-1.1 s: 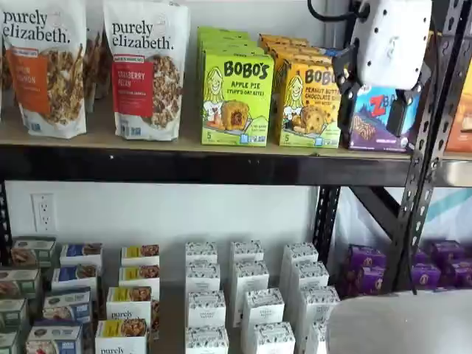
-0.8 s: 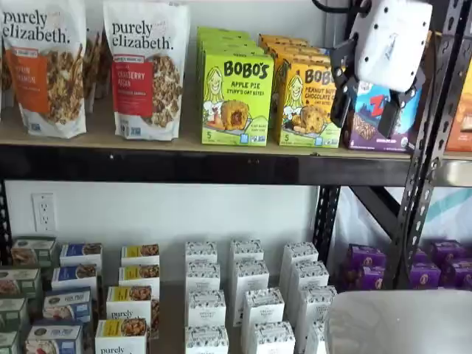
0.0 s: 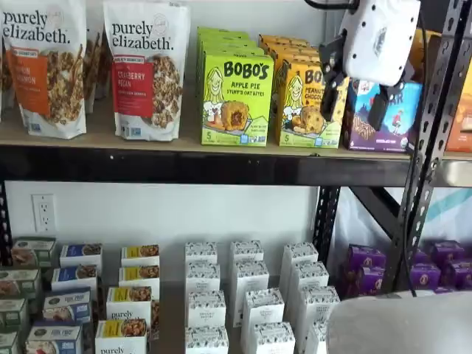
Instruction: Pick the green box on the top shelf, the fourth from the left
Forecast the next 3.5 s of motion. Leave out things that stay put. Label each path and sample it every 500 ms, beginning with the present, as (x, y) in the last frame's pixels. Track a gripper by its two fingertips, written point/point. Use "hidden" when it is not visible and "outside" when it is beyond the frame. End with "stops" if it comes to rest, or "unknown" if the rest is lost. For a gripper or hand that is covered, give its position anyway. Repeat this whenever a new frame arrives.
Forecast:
white gripper with black fingers: (327, 119)/(374, 129) (313, 104)/(360, 112) (297, 92)/(344, 102) (287, 85)/(333, 93) (276, 78)/(321, 85) (264, 72)/(310, 78) (251, 63)/(296, 71) (245, 53)/(288, 60)

